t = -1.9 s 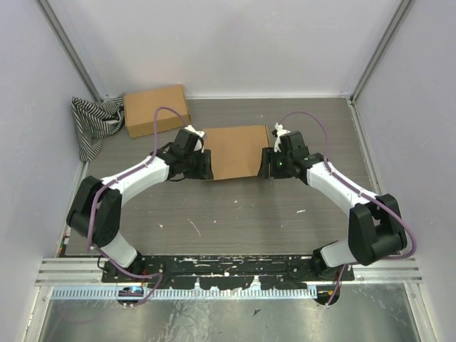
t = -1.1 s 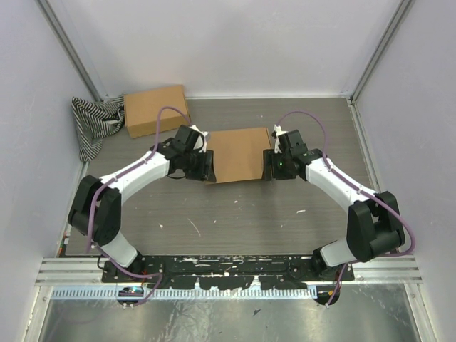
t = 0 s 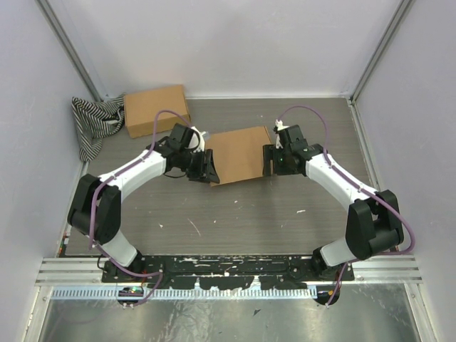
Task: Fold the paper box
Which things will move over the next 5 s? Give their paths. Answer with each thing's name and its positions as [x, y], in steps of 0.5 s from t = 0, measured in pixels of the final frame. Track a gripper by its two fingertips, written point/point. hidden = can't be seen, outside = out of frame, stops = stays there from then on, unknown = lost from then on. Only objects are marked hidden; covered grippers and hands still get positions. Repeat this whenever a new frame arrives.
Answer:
robot's right gripper: [263, 173]/[281, 172] [263, 171]/[281, 170] [263, 171]/[280, 171] [264, 175]/[279, 175] [263, 176]/[276, 175] [263, 173]/[276, 172] [263, 171]/[275, 171] [262, 173]/[273, 174] stops

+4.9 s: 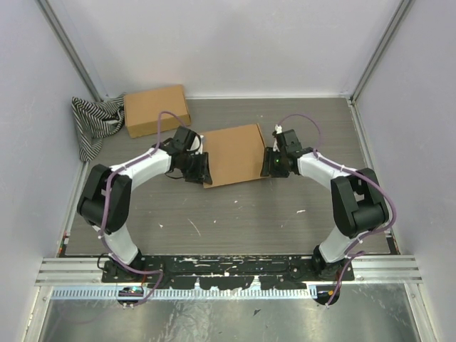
robot's left gripper: [204, 183]/[212, 183] [197, 178]/[209, 178] [203, 142]/[214, 141] [213, 140]/[223, 140] [222, 141]/[228, 141] [223, 147]/[232, 147] [235, 140]/[245, 140] [246, 149]/[254, 149] [250, 149]/[254, 150] [249, 151]/[256, 153] [213, 137]/[225, 137]
robot's right gripper: [261, 175]/[270, 176] [260, 177]/[272, 178] [233, 183]/[233, 183] [218, 183]/[218, 183] [209, 174]/[209, 174] [221, 172]/[221, 172] [259, 194]/[259, 194] [264, 193]/[264, 193] [265, 175]/[265, 175] [250, 180]/[250, 180] [243, 179]/[243, 179]

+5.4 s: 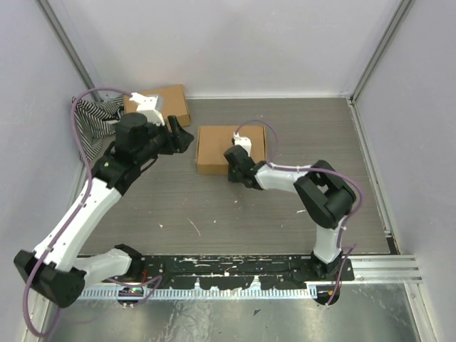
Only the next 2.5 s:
brown cardboard box: [231, 150] [236, 123] [231, 112] [228, 107] stops
robot's left gripper: [179, 136]/[193, 136] [158, 164]/[174, 163] [162, 165]/[178, 165] [163, 170]/[179, 169] [167, 169]/[182, 168] [169, 178]/[190, 176]
robot's right gripper: [232, 175]/[232, 175] [241, 147]/[241, 147] [234, 136]/[234, 136] [217, 129]/[218, 129] [229, 142]/[231, 142] [248, 157]/[269, 155]

